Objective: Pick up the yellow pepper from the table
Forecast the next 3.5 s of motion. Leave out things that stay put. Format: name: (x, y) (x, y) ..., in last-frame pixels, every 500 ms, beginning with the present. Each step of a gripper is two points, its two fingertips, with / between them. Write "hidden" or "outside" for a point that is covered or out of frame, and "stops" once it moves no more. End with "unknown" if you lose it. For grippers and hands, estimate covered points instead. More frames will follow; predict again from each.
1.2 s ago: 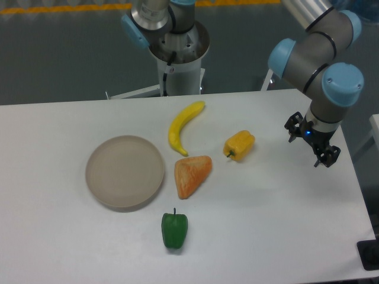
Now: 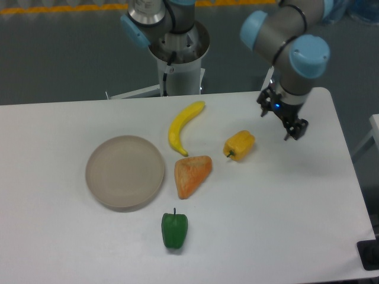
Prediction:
yellow bell pepper: (239, 146) (239, 146) (239, 146) (239, 146) (239, 146) (250, 146) (276, 154) (290, 158)
gripper: (287, 137)/(265, 115) (265, 137)/(240, 120) (260, 141)/(234, 124) (257, 148)/(232, 131) (247, 148)/(229, 135) (253, 142)/(250, 141) (287, 137)/(282, 135) (295, 161)/(291, 158)

